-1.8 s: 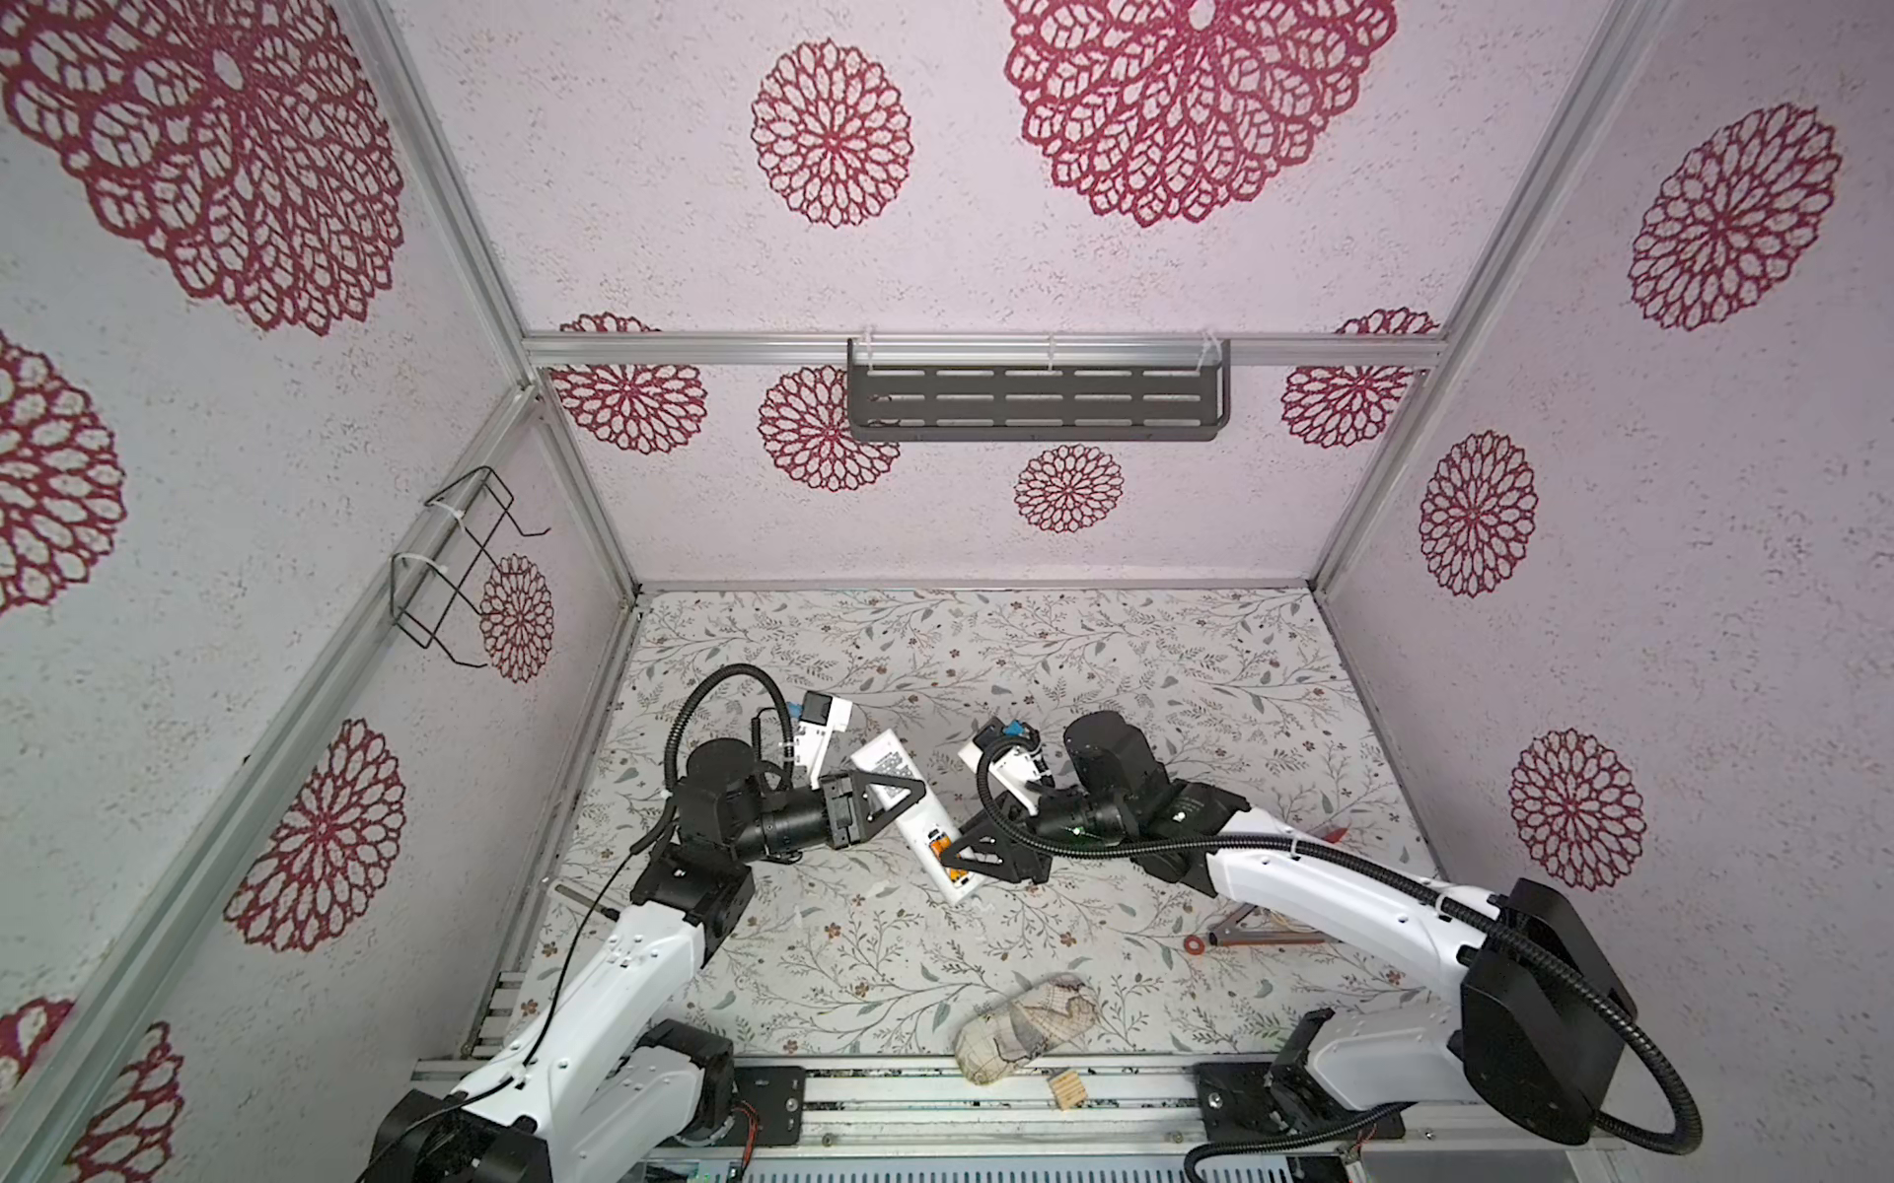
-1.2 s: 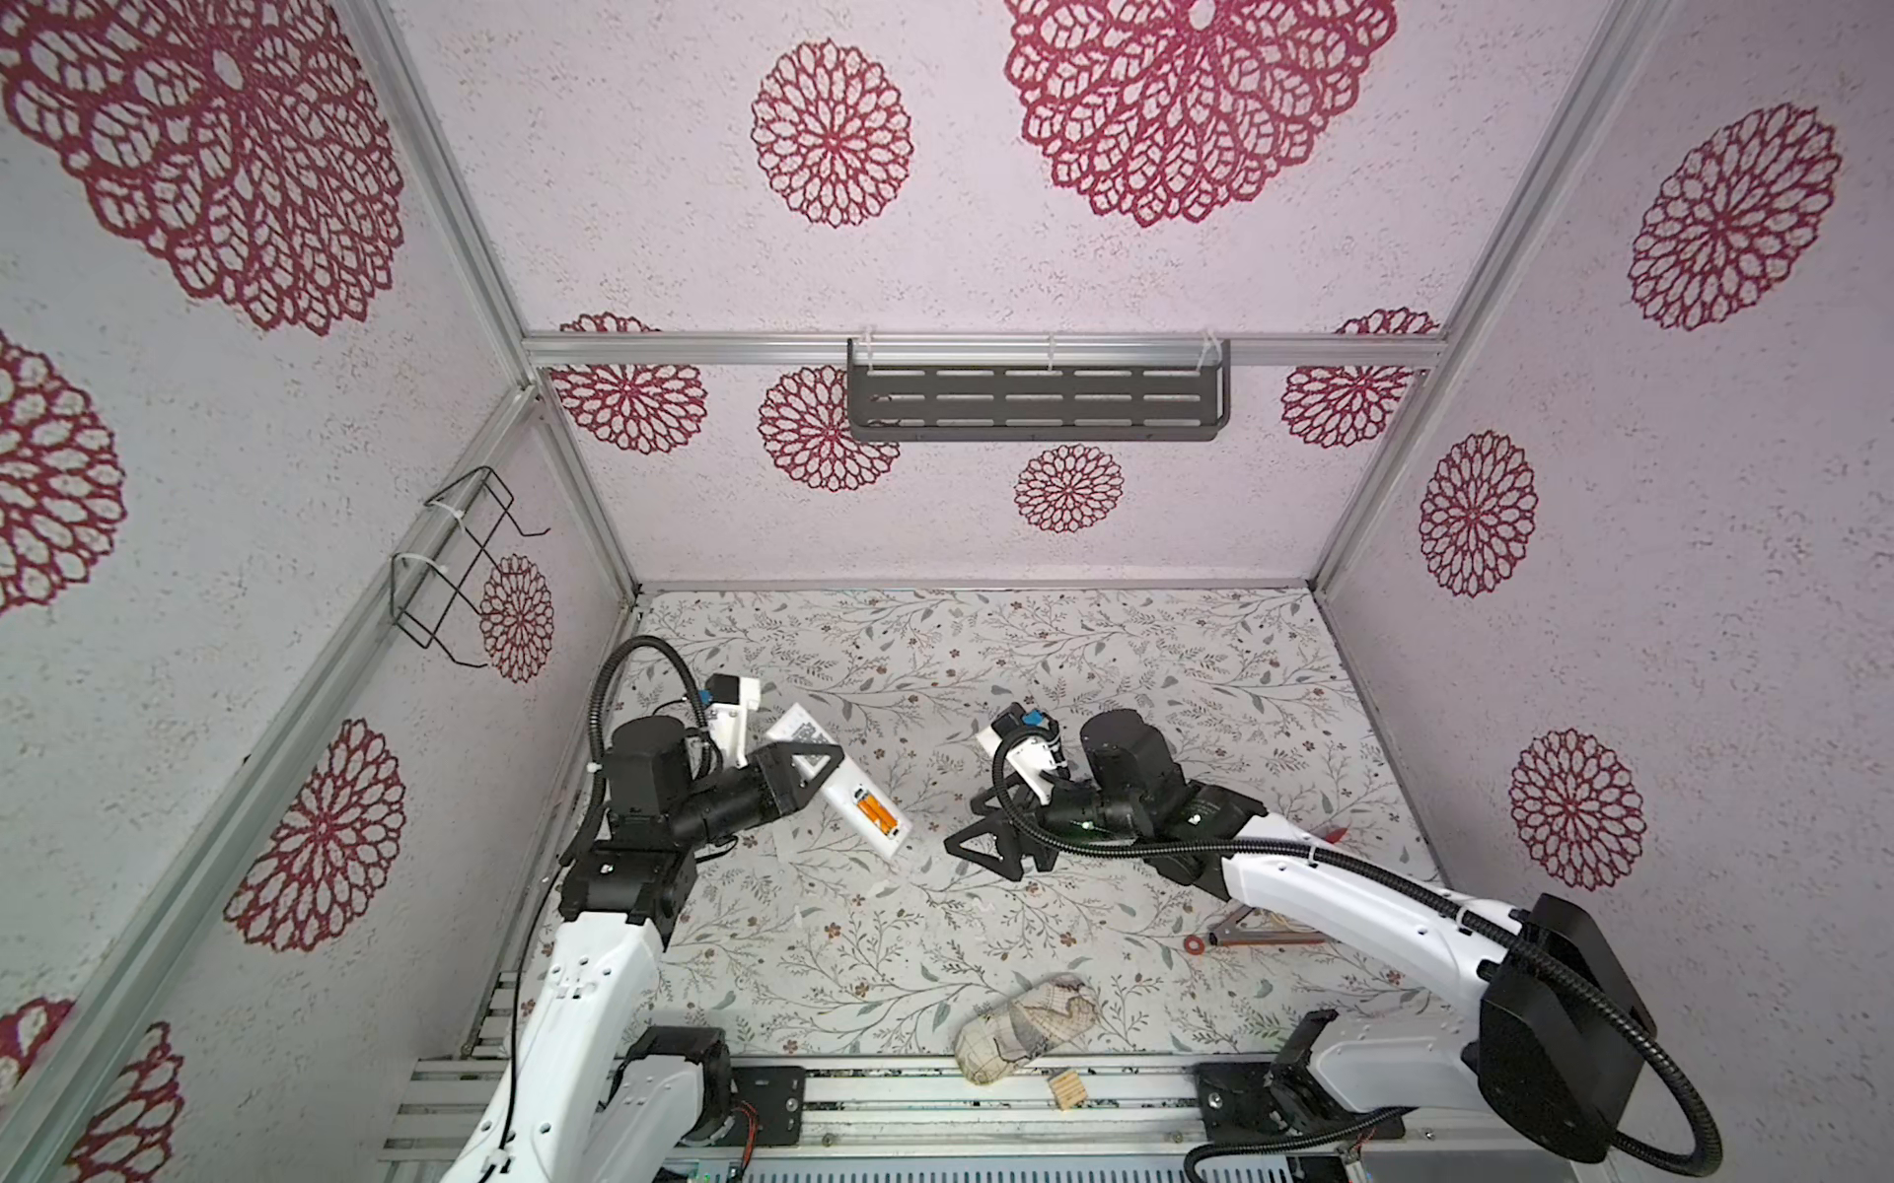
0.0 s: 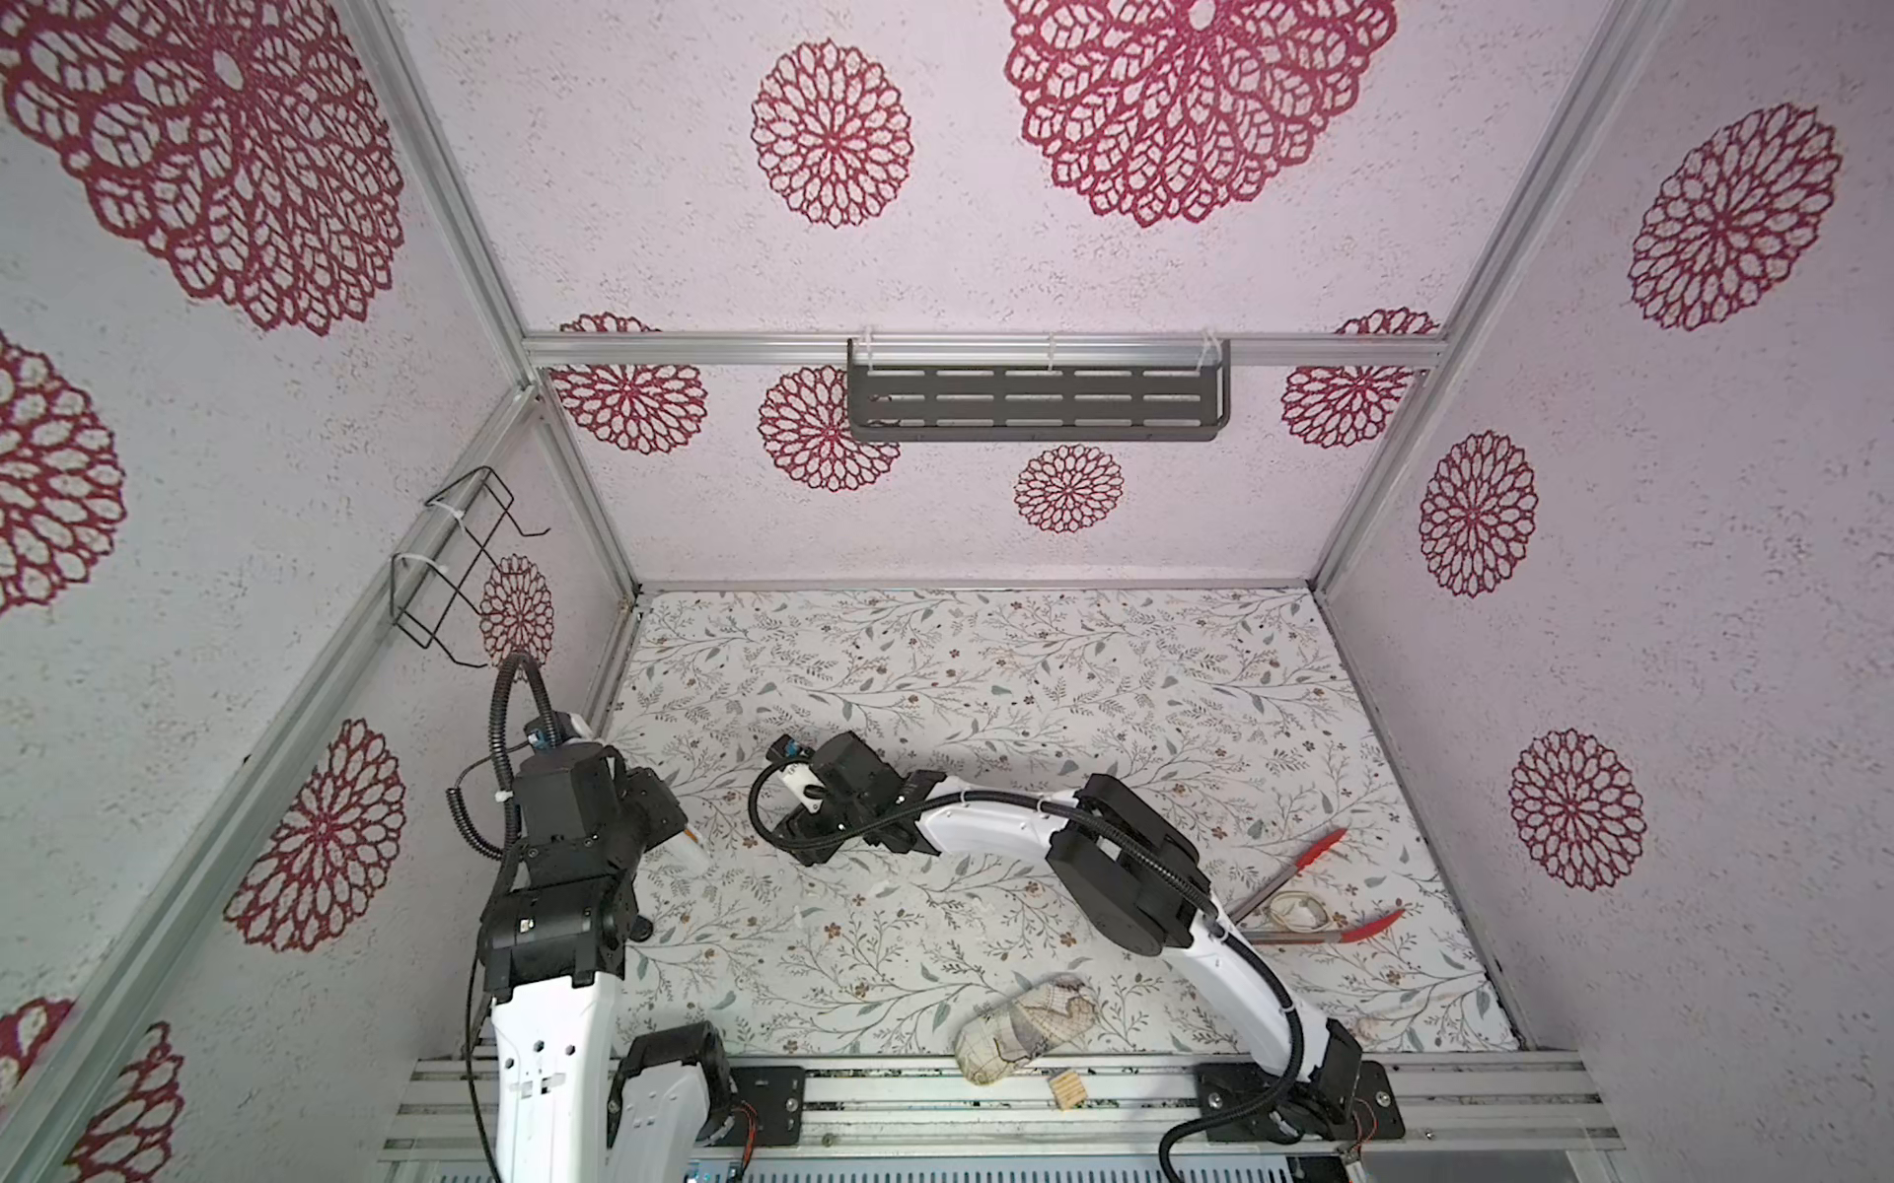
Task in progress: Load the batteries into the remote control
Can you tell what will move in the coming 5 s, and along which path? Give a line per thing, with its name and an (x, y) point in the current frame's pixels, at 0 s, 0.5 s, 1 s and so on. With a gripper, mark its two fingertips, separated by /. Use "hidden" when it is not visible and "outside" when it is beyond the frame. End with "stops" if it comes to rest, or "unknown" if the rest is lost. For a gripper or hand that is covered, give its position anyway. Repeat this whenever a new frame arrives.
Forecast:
white remote control: (651, 813) (657, 813) (663, 813) (666, 813) (695, 813) (812, 805) (913, 817) (951, 808) (950, 807) (924, 836) (915, 842)
robot's left gripper: (630, 791)/(647, 781) (636, 790)/(653, 780) (641, 789)/(657, 780) (642, 789)/(659, 780) (668, 780)/(683, 772) (799, 772)/(813, 769) (911, 798)/(922, 796) (942, 781)/(953, 778) (936, 782)/(948, 777) (909, 815)/(926, 806) (891, 821)/(923, 804)
robot's right gripper: (773, 835)/(801, 807) (773, 828)/(790, 810) (770, 824)/(778, 814) (775, 820)/(777, 817) (823, 821)/(824, 820) (947, 820)/(948, 818) (1056, 807)/(1058, 806) (1081, 827)/(1082, 826) stops

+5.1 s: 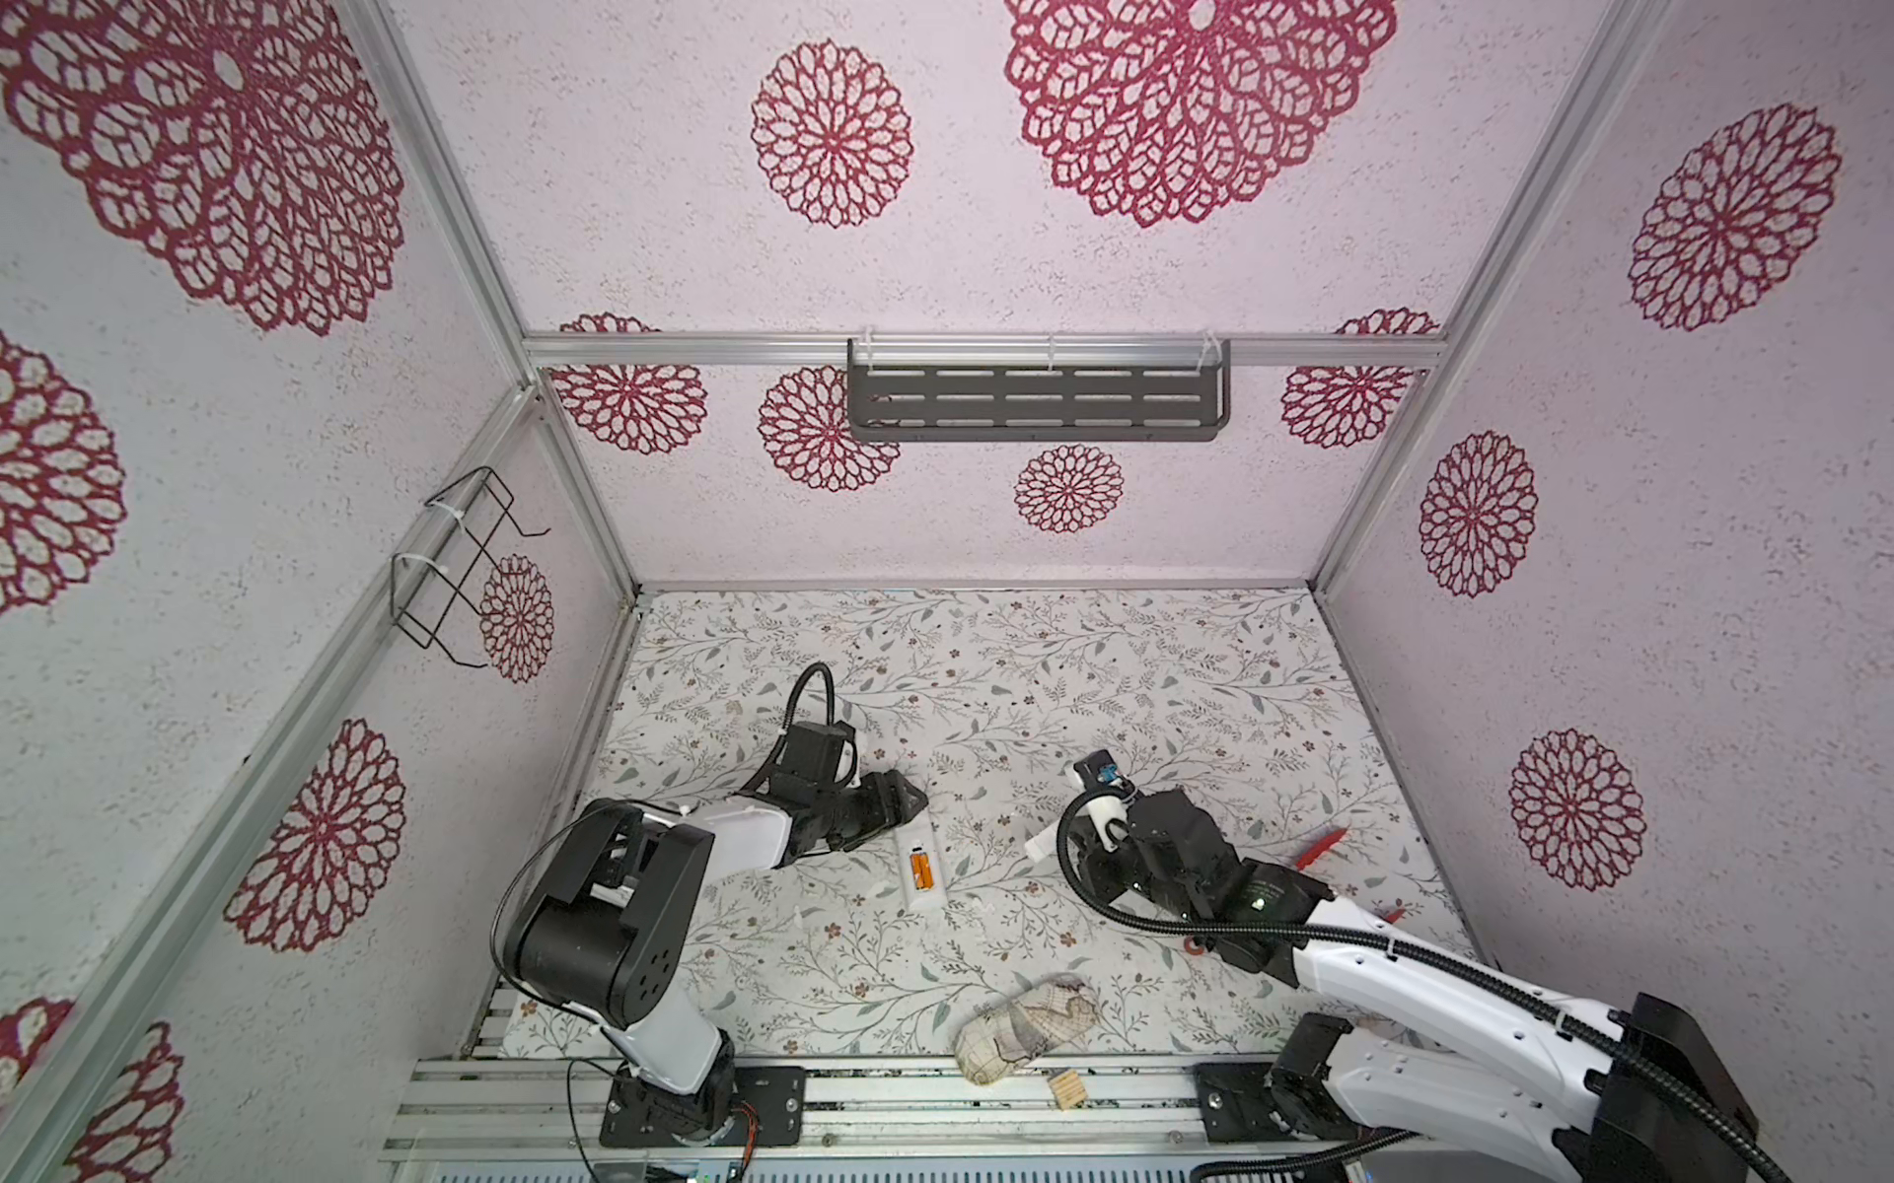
white battery cover: (1045, 843) (1026, 841) (1007, 839) (988, 837) (964, 824) (928, 807) (906, 810) (904, 812) (916, 812) (934, 809) (948, 823)
robot's left gripper: (885, 822)/(924, 802) (877, 852)/(930, 830) (946, 862)/(979, 859) (977, 861)/(984, 862) (951, 850)/(955, 850) (927, 835)/(932, 836) (927, 825)/(931, 827) (923, 832)/(929, 834) (919, 834)/(924, 835) (901, 825)/(970, 850) (924, 835)/(969, 865)
robot's right gripper: (1066, 827)/(1068, 826) (1040, 837)/(1041, 836) (1014, 830)/(1015, 828) (993, 826)/(994, 825) (967, 813)/(1016, 773) (926, 797)/(967, 792) (904, 796)/(924, 797) (900, 801)/(921, 804) (906, 802)/(917, 804) (919, 789)/(928, 790) (941, 811)/(942, 804)

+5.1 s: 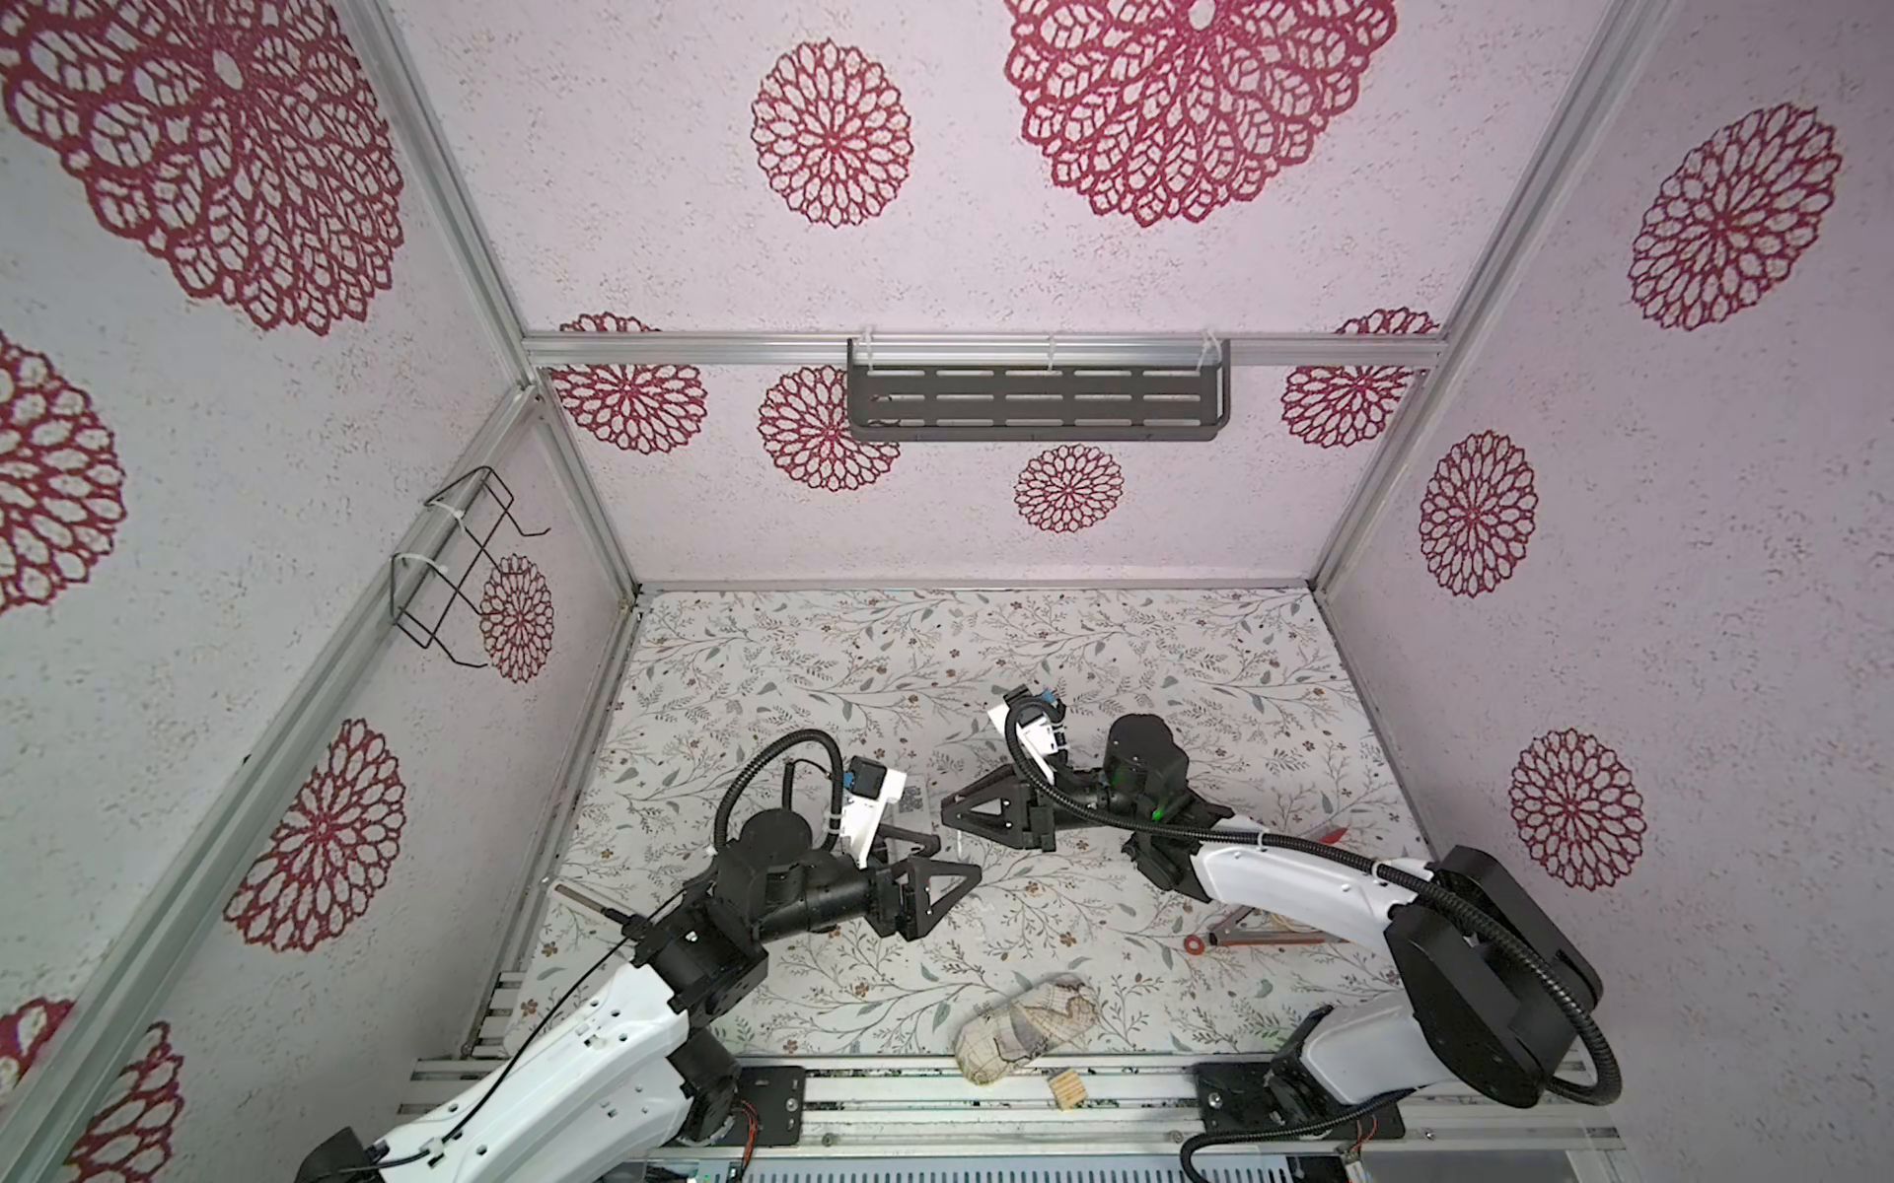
robot's left gripper: (940, 844)/(979, 874) (973, 851)/(991, 882) (982, 860)/(989, 873) (972, 854)/(981, 865) (977, 855)/(993, 857) (1023, 836)/(1042, 836) (1031, 828)/(1065, 825) (987, 820)/(1054, 816) (855, 822)/(922, 803) (814, 836)/(878, 810) (809, 828)/(872, 803)
robot's right gripper: (944, 816)/(943, 808) (957, 836)/(950, 826) (957, 837)/(949, 827) (971, 835)/(948, 805) (1024, 743)/(1074, 735) (1110, 769)/(1179, 767) (1144, 796)/(1218, 794) (1133, 817)/(1206, 815) (1070, 820)/(1138, 817) (1023, 805)/(1085, 802) (1003, 810)/(1067, 804)

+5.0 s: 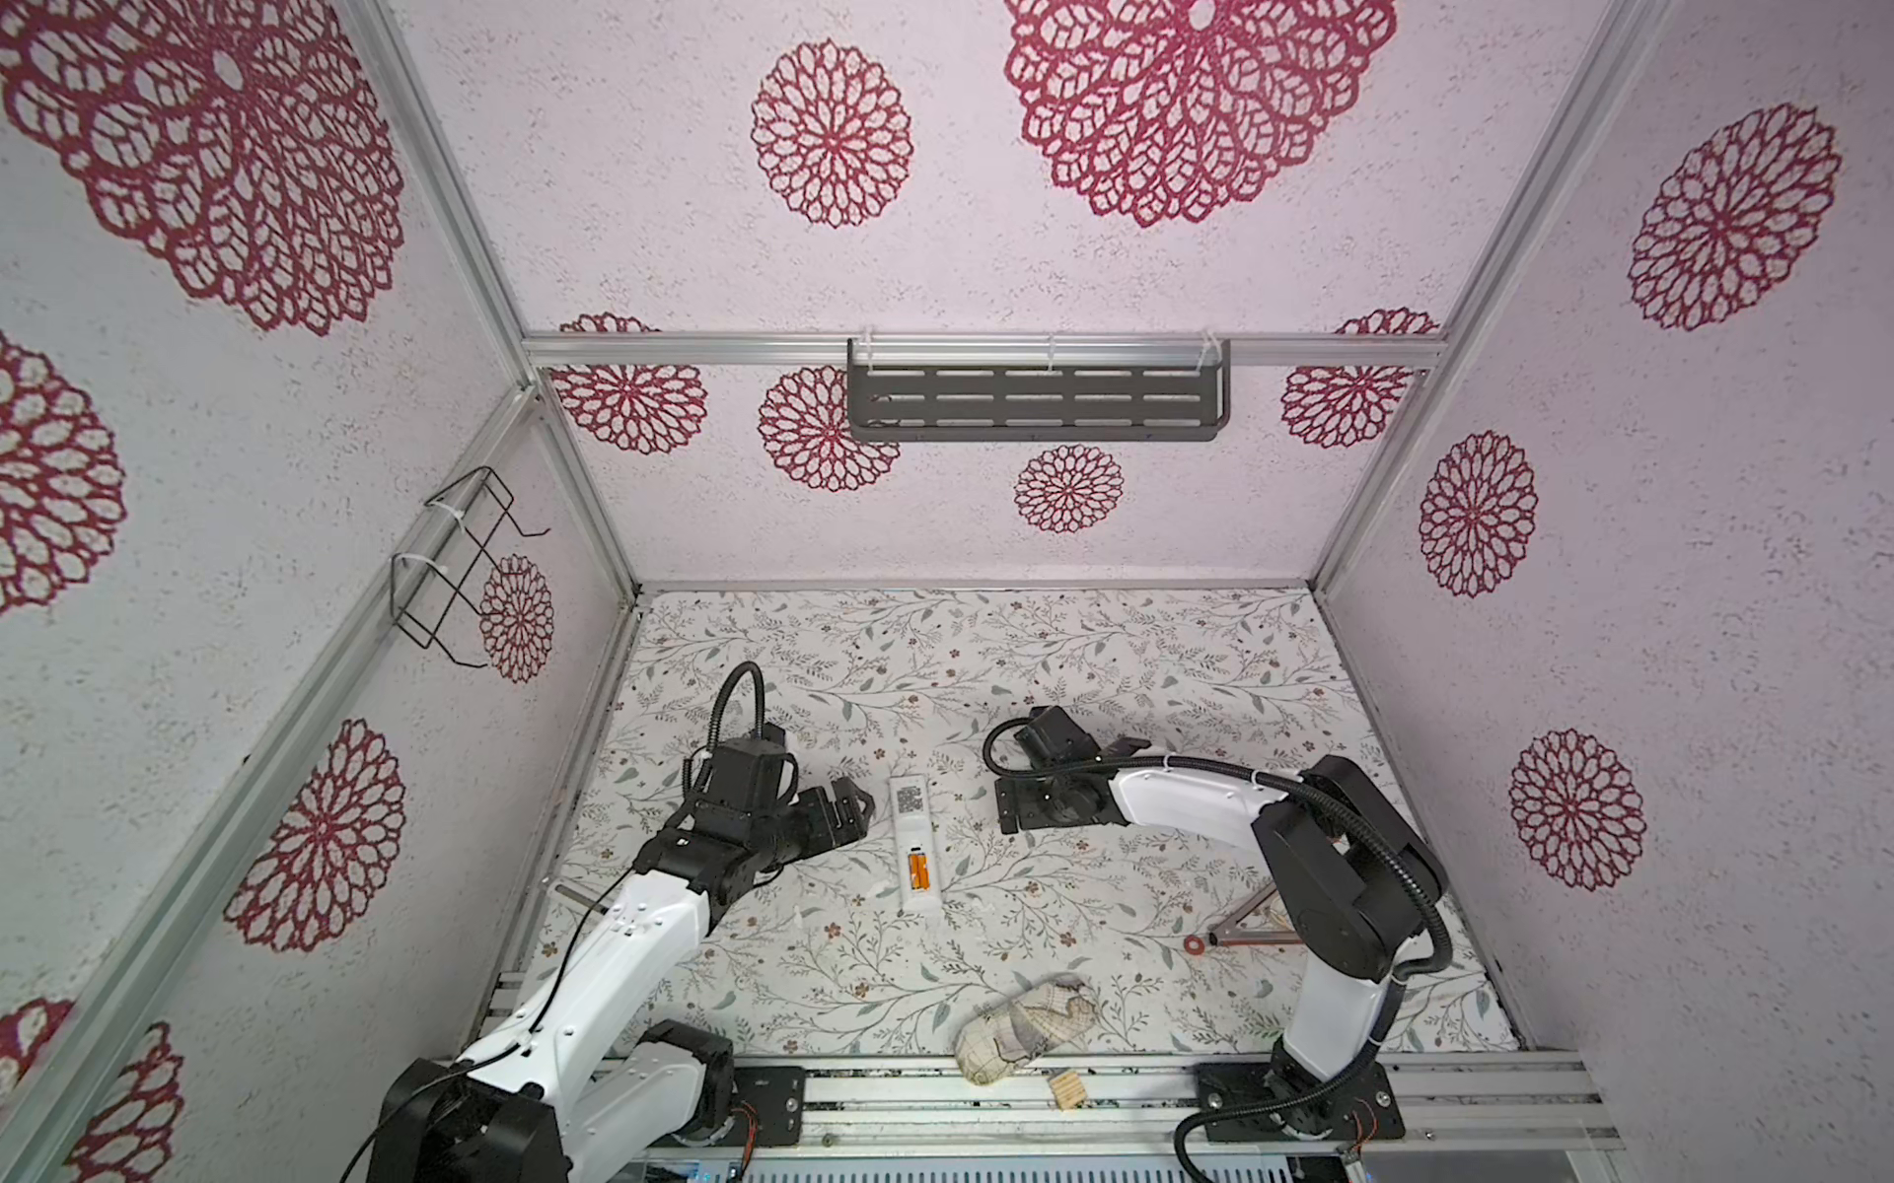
robot's left gripper: (809, 828)/(872, 803) (806, 827)/(869, 802) (818, 826)/(878, 801) (863, 761)/(916, 740) (908, 764)/(955, 747) (898, 806)/(946, 793) (833, 815)/(890, 791) (806, 828)/(868, 802) stops
robot's right gripper: (1003, 810)/(1067, 804) (1003, 805)/(1046, 800) (1012, 810)/(1033, 806) (1000, 839)/(1016, 831) (1010, 828)/(1026, 819) (991, 820)/(1006, 810) (971, 851)/(984, 840) (943, 858)/(956, 847) stops

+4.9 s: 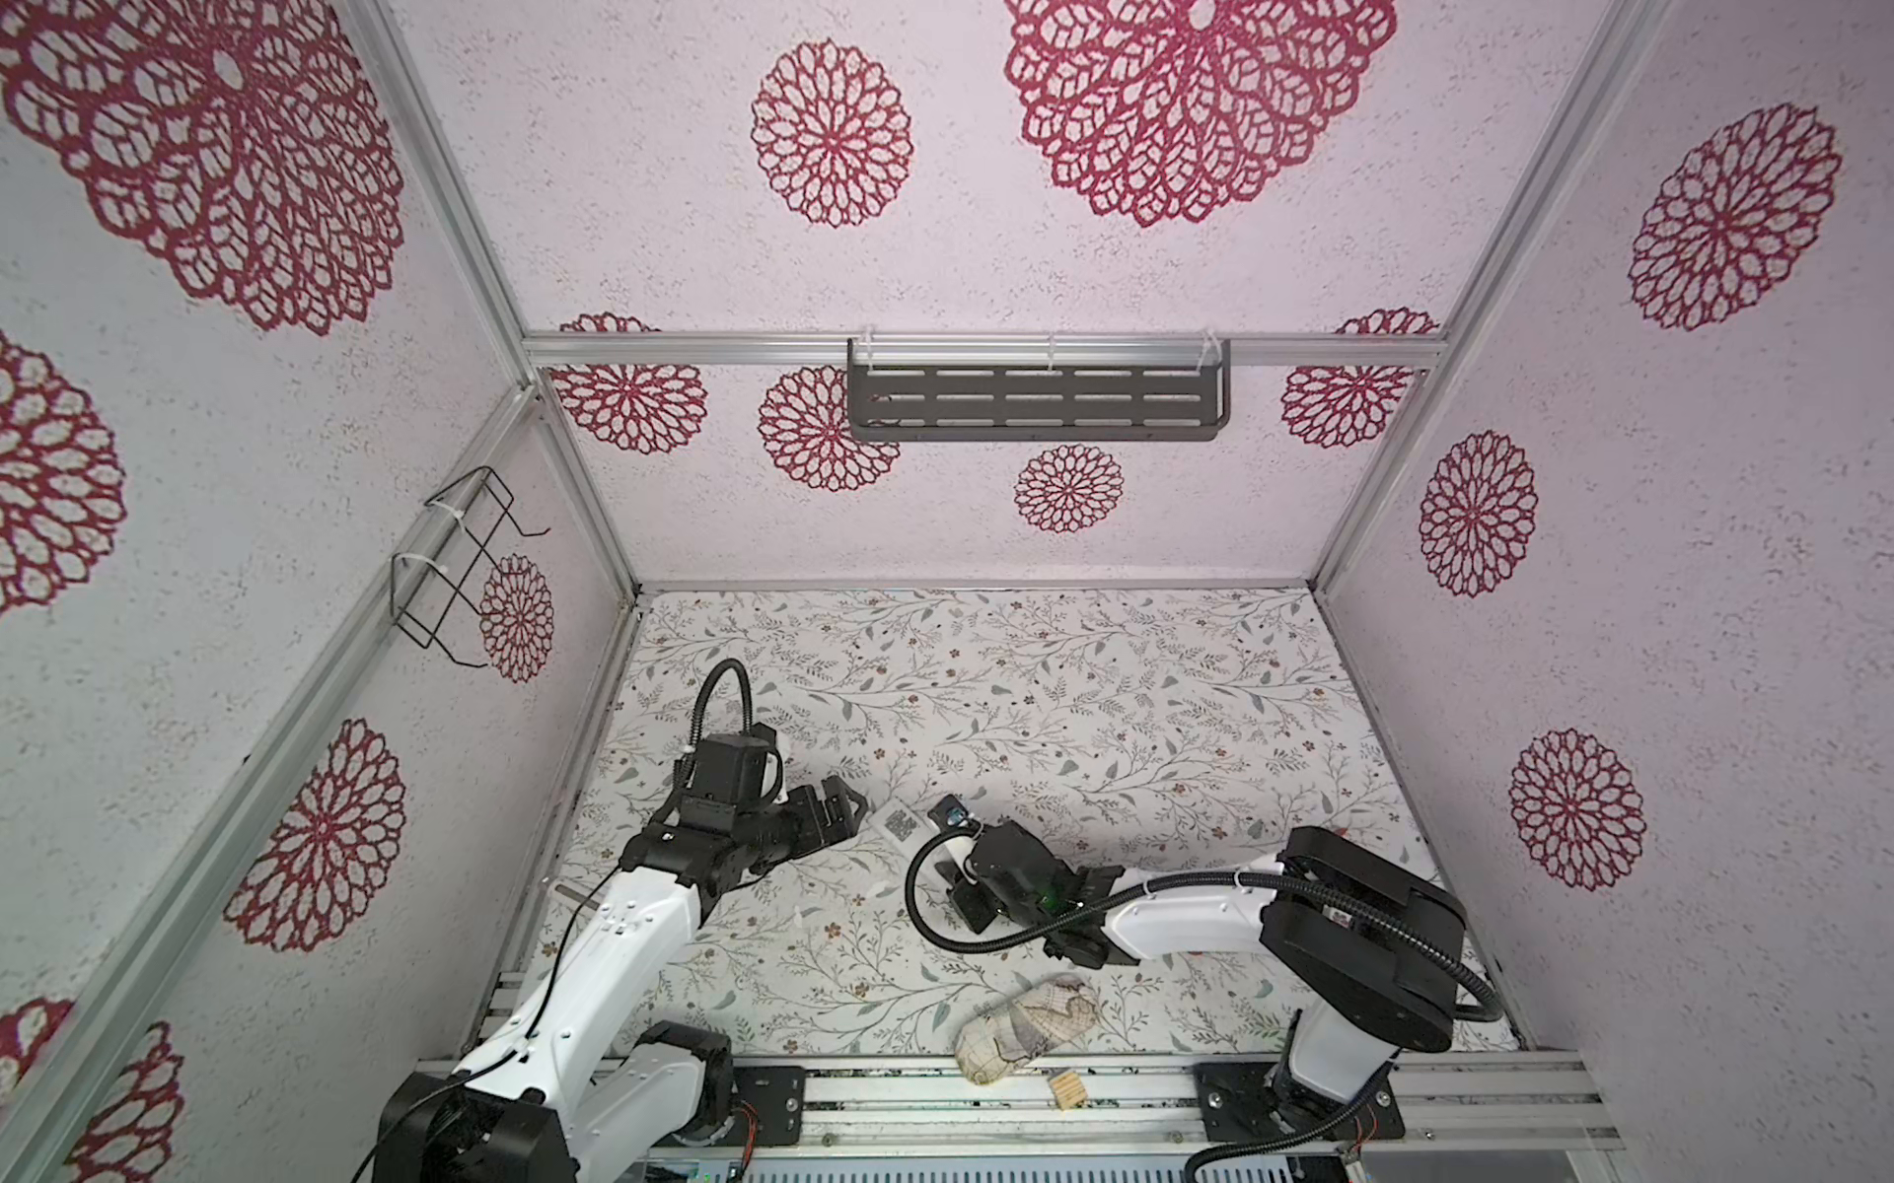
white remote control: (932, 855) (936, 859) (936, 872) (942, 873) (944, 876) stops
robot's left gripper: (804, 832)/(866, 805) (804, 833)/(865, 805) (804, 832)/(865, 804) (804, 831)/(865, 804) (803, 831)/(865, 804) (803, 831)/(865, 804) (845, 835)/(904, 814) (908, 852)/(950, 840) (954, 859)/(977, 852) stops
robot's right gripper: (942, 866)/(955, 853) (945, 870)/(957, 856) (962, 878)/(973, 864) (967, 888)/(977, 873) (969, 896)/(982, 875) (971, 897)/(987, 868) (998, 869)/(1008, 859) (998, 892)/(1003, 887) (1015, 885)/(1021, 881) (1033, 874)/(1039, 869) (1036, 879)/(1043, 874)

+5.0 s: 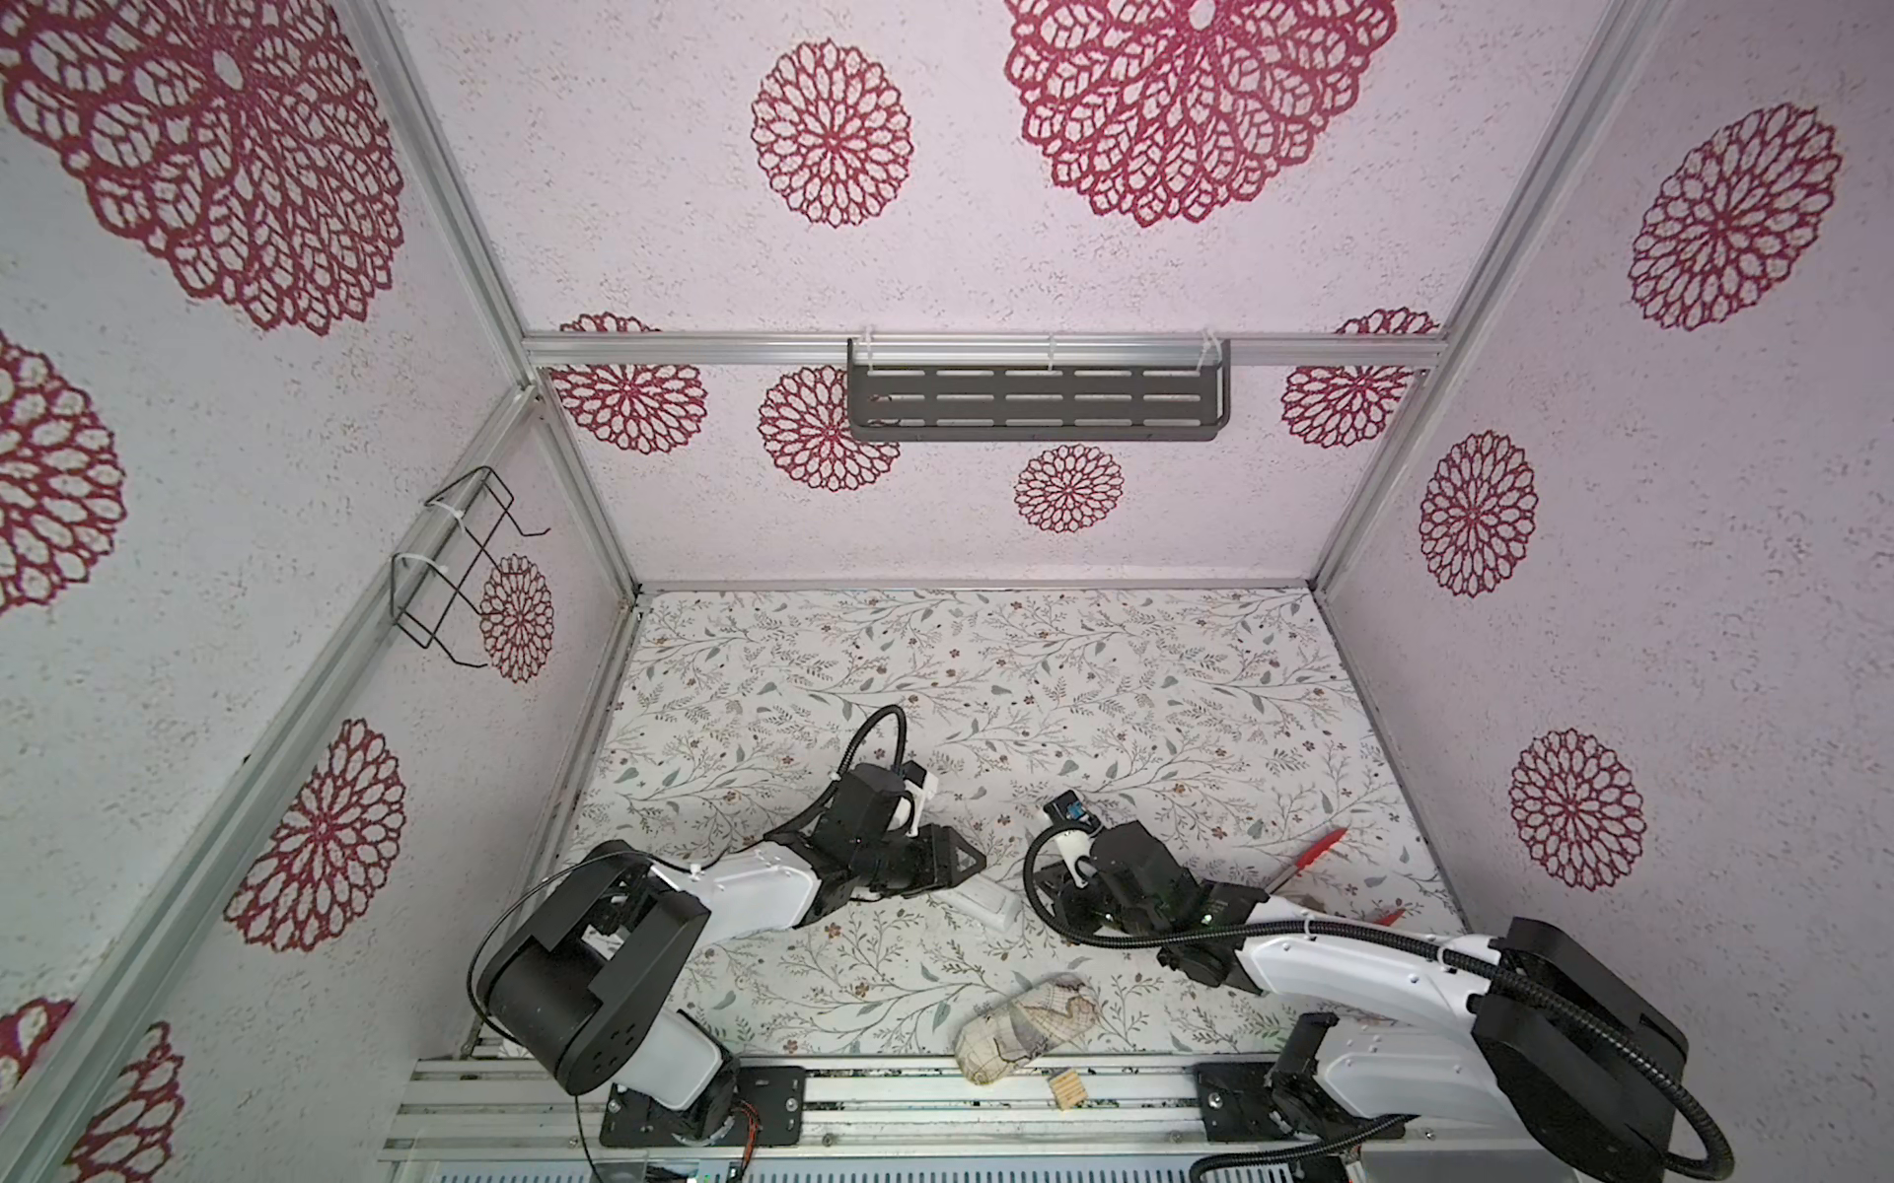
robot's right gripper: (1036, 879)/(1043, 874) (1007, 897)/(1012, 893) (985, 898)/(990, 894) (985, 897)/(989, 893) (985, 897)/(989, 893) (985, 895)/(989, 892) (988, 896)/(992, 893) (989, 901)/(993, 898) (989, 901)/(993, 898) (999, 907)/(1004, 902) (1014, 907)/(1019, 902)

